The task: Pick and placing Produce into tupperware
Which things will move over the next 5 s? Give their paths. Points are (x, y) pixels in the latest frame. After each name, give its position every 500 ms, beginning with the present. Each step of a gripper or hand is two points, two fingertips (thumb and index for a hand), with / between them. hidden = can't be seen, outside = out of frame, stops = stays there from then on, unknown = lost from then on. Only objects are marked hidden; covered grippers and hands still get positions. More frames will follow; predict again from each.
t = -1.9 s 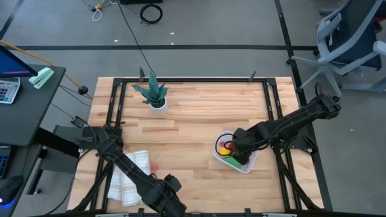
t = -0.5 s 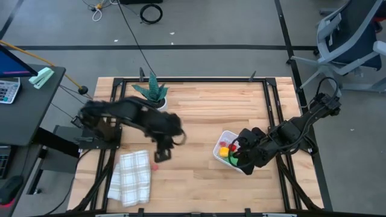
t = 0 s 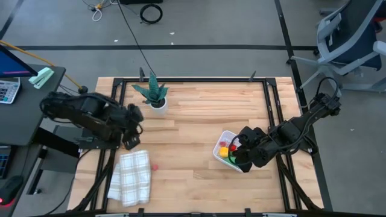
small pink toy fruit: (154, 168) (154, 168) (154, 168) (154, 168) hidden hidden (201, 143) (232, 146) (229, 145) stops
robot's left gripper: (138, 133)/(140, 137) (145, 154)/(145, 159) (152, 159)/(153, 168) (153, 165)/(155, 172) (153, 165)/(155, 171) (158, 170)/(158, 171) (199, 146)/(200, 147) (233, 149)/(233, 150) (231, 149)/(234, 154) (189, 129)/(193, 134) (141, 100)/(143, 105)
robot's right gripper: (234, 155)/(238, 149) (232, 149)/(236, 144) (231, 147)/(235, 142) (231, 147)/(235, 142) (231, 147)/(235, 142) (231, 147)/(235, 142) (230, 140)/(234, 135) (244, 110)/(249, 107) (243, 119)/(248, 114) (254, 121)/(258, 115) (268, 102)/(272, 97)

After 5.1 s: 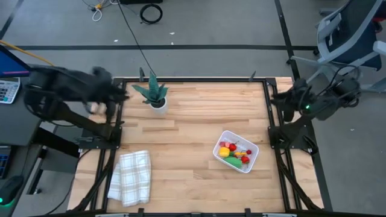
robot's left gripper: (132, 95)/(135, 100) (123, 87)/(124, 92) (123, 93)/(123, 98) (135, 103)/(135, 108) (135, 104)/(135, 108) (144, 106)/(144, 110) (146, 108)/(146, 112) stops
robot's right gripper: (268, 101)/(271, 96) (246, 114)/(249, 110) (245, 113)/(245, 107) (240, 115)/(239, 111) (240, 116)/(239, 111) (239, 117)/(238, 112) (236, 122)/(236, 117) (239, 128)/(237, 123) (241, 129)/(239, 123) (240, 133)/(237, 128) (236, 133)/(236, 128)

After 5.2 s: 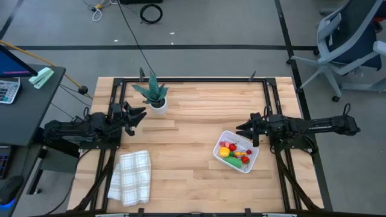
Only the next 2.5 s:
human hand: outside outside outside (1, 194)/(8, 192) (8, 180)/(22, 183) (9, 182)/(23, 186)

